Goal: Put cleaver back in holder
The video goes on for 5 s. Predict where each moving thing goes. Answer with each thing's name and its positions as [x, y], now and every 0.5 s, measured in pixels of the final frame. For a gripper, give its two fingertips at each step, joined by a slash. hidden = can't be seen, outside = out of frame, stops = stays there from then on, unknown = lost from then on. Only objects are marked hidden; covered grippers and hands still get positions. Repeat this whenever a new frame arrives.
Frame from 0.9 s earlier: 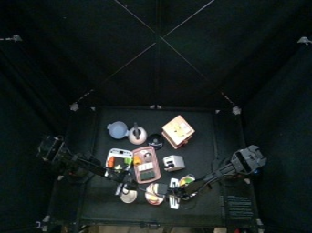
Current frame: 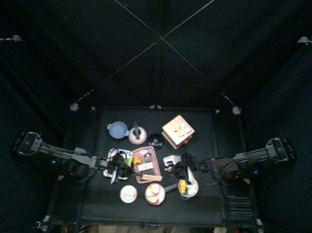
toy cleaver: [149, 177] [149, 160] [152, 160] [155, 157] [157, 157] [157, 156] [157, 156] [159, 157] [163, 158] [164, 158] [167, 159]
robot's left gripper: [135, 171]/[134, 176] [136, 157]/[136, 161] [141, 155]/[142, 159] [145, 153]/[145, 157] [147, 153]/[148, 157] [147, 152]/[147, 156] [147, 154]/[148, 158] [148, 156]/[148, 160] [152, 156]/[152, 160] [152, 155]/[153, 159] [157, 156]/[158, 160]
robot's right gripper: [172, 177]/[172, 169] [178, 160]/[180, 153] [179, 156]/[180, 154] [179, 156]/[180, 155] [178, 157]/[179, 156] [178, 157]/[179, 156] [178, 157]/[179, 156] [178, 158]/[179, 156] [178, 158]/[178, 157] stops

